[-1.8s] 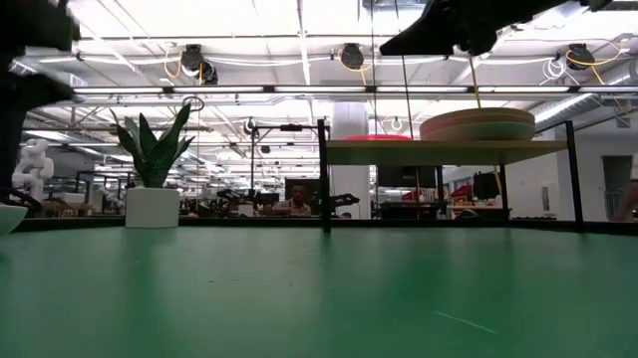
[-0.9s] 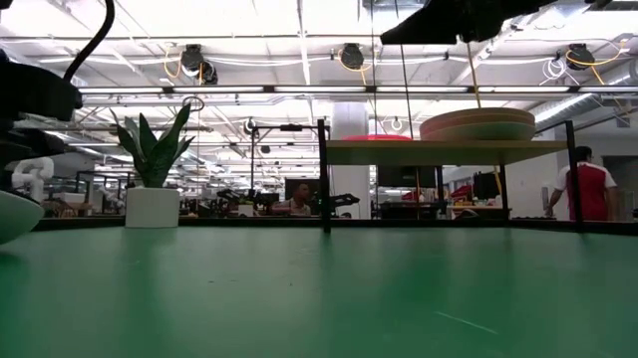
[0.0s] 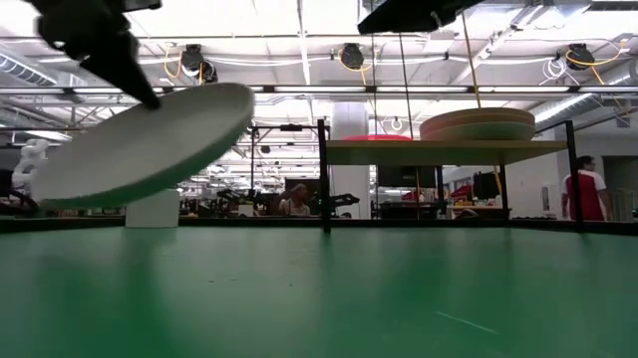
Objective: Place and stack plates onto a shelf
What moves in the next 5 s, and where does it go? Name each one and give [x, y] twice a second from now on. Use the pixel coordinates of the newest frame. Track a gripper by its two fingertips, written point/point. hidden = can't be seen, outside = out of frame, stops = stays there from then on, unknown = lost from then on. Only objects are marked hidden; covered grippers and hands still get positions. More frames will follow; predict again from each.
pale green plate: [144, 147] [220, 121] [216, 123] [214, 130] [214, 134] [218, 125] [220, 119] [226, 113] [226, 78] [225, 35] [290, 28]
robot's left gripper: [159, 109]/[159, 109] [196, 94]/[196, 94] [195, 101]/[195, 101] [192, 106]/[192, 106] [191, 111]/[191, 111] [197, 107]/[197, 107] [210, 94]/[213, 93] [205, 90]/[216, 85] [188, 47]/[194, 27] [180, 29]/[179, 3] [183, 1]/outside
robot's right gripper: [360, 37]/[360, 37] [313, 83]/[313, 81] [284, 164]/[277, 146] [277, 163]/[271, 149] [275, 159]/[269, 145] [276, 161]/[273, 154] [277, 161]/[277, 160] [281, 154]/[281, 154] [291, 136]/[290, 135] [277, 93]/[276, 92] [313, 59]/[313, 59]

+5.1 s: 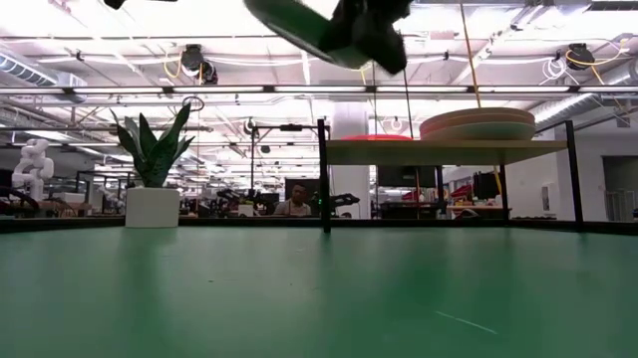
pale green plate: [306, 28] [354, 19] [403, 64] [430, 81] [457, 99] [471, 113] [475, 115] stops
robot's right gripper: [319, 58]/[320, 58] [364, 36]/[364, 36] [415, 70]/[414, 70] [460, 97]/[460, 96] [470, 105]/[470, 104] [484, 124]/[484, 123] [485, 124]/[484, 122] [484, 112]/[480, 108] [466, 77]/[463, 77] [435, 13]/[435, 13] outside

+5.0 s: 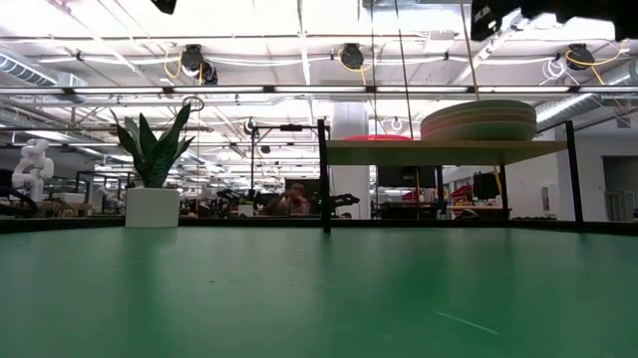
robot's left gripper: outside outside [194, 41]/[188, 32] [171, 73]/[165, 66] [158, 69]/[156, 67] [147, 72]/[146, 72] [144, 73]/[144, 73] [151, 80]/[151, 80] stops
robot's right gripper: outside [468, 34]/[468, 34] [466, 70]/[466, 70] [466, 101]/[466, 101] [466, 109]/[466, 109] [466, 112]/[466, 112] [467, 120]/[467, 120] [469, 120]/[469, 120] [475, 124]/[475, 124] [482, 115]/[482, 115] [490, 110]/[490, 110]

